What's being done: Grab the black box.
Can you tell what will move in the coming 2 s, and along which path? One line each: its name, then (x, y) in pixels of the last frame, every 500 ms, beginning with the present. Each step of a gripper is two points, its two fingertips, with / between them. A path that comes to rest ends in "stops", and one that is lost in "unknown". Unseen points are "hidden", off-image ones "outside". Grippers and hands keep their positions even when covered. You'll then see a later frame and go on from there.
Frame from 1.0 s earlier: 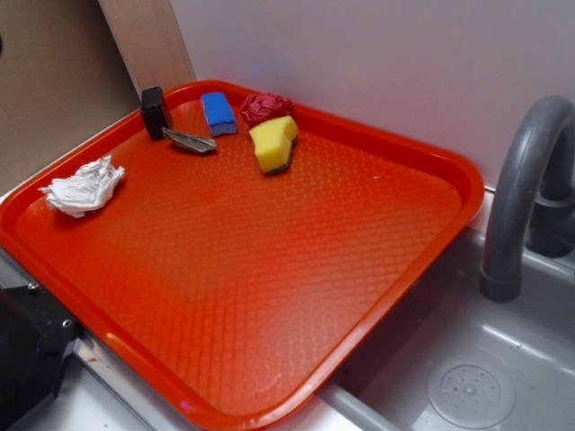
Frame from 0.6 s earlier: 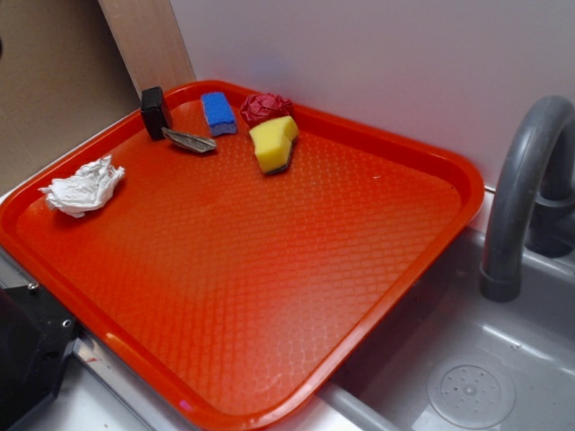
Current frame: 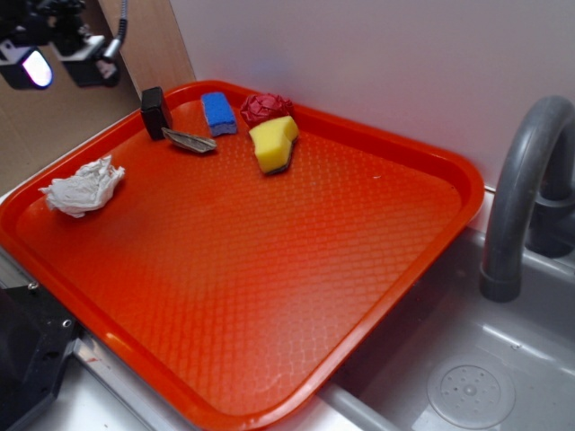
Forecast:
black box: (155, 113) (155, 113) (150, 114) (140, 108) (128, 98)
robot's right gripper: (38, 83)/(93, 82) (85, 90)/(138, 83) (118, 120)/(160, 114) (122, 124)/(153, 120) (110, 100)/(141, 96)

